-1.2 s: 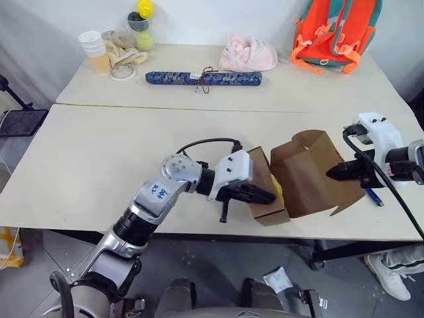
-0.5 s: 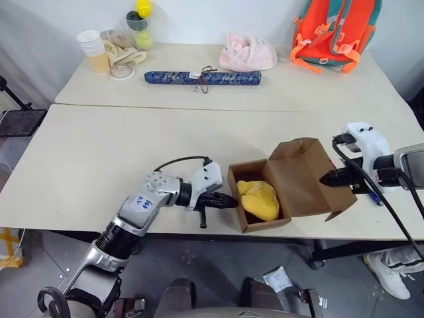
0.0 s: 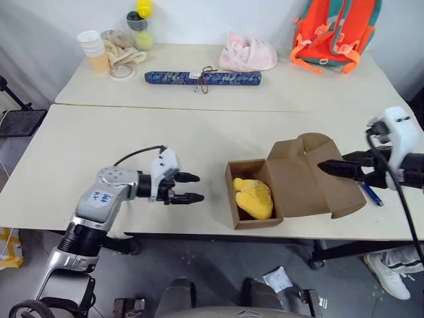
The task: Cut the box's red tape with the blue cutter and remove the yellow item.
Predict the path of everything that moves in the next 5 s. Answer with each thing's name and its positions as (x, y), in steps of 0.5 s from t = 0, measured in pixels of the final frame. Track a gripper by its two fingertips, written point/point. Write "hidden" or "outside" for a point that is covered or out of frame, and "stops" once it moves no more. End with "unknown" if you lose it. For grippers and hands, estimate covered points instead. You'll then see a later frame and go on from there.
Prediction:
brown cardboard box: (290, 183) (290, 183) (290, 183) (290, 183) (291, 172) (280, 108) (287, 104) (299, 118) (289, 146) (277, 162) (273, 168)
yellow plush toy: (254, 197) (250, 197) (250, 197) (251, 198) (255, 189) (255, 128) (259, 123) (265, 134) (227, 141) (150, 141) (112, 161)
left gripper: (200, 178)/(204, 197) (119, 180)/(126, 203) (208, 160)/(209, 188) (245, 177)/(251, 202) (257, 180)/(259, 189) (261, 124)/(259, 129) (266, 119)/(263, 125) (272, 129)/(268, 136) (231, 135)/(229, 141) (150, 137)/(149, 141) (112, 157)/(111, 160)
right gripper: (319, 164)/(318, 166) (335, 151)/(325, 190) (357, 174)/(345, 217) (359, 170)/(341, 212) (354, 165)/(337, 206) (340, 160)/(322, 197) (329, 164)/(311, 199) (320, 171)/(301, 203) (309, 169)/(289, 203) (292, 160)/(275, 198) (270, 158)/(258, 199)

